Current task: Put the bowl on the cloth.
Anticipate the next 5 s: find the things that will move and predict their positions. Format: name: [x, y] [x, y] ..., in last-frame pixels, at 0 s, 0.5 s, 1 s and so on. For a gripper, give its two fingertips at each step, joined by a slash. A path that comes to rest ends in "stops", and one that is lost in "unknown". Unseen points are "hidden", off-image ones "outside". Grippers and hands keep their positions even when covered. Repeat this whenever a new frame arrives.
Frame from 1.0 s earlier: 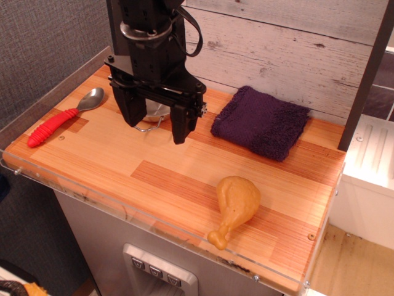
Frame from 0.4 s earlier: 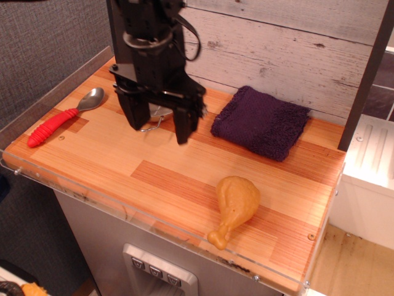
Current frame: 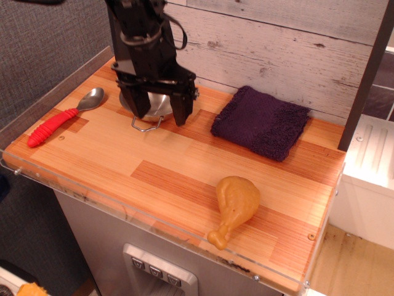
steel bowl with handles: [152, 99] [152, 99] [156, 99] [156, 100] [156, 100] [165, 96] [219, 99] [255, 110] [256, 114] [252, 115] [252, 114]
purple cloth: [260, 123] [260, 123] [260, 123] [260, 123] [260, 123] [260, 123] [260, 123] [259, 123] [257, 123] [253, 123] [252, 123]
black robot gripper: [142, 117]/[180, 126] [159, 118]/[193, 126] [172, 112]/[199, 120] [176, 110]/[189, 117] [176, 102]/[186, 109] [182, 88]/[191, 95] [239, 94]/[248, 101] [278, 113]/[288, 121] [275, 121]/[291, 130] [242, 119]/[276, 127] [200, 95]/[237, 101]

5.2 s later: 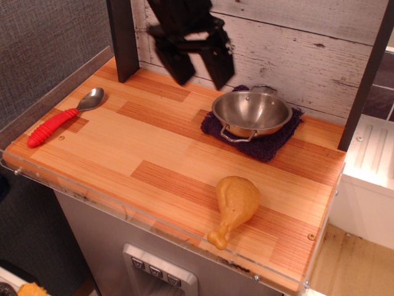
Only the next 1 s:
black robot gripper: [184, 84]/[220, 89] [139, 95]/[179, 110] [134, 105]/[175, 123]

